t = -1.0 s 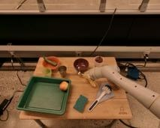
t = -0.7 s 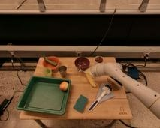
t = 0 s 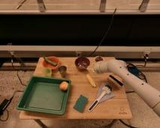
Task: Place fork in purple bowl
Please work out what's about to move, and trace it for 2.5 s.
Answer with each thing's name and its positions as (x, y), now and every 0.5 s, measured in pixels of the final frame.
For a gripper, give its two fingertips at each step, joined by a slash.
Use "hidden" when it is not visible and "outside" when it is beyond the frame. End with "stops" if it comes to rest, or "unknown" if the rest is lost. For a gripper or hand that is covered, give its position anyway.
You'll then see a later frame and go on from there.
metal fork: (88, 71) (90, 67) (89, 63) (86, 62) (84, 62) (84, 63)
robot's right gripper: (86, 70)/(88, 67) (87, 67)/(89, 64) (86, 64)/(88, 61) (83, 63)/(87, 58) (80, 66)/(87, 55) (81, 67)/(88, 57)

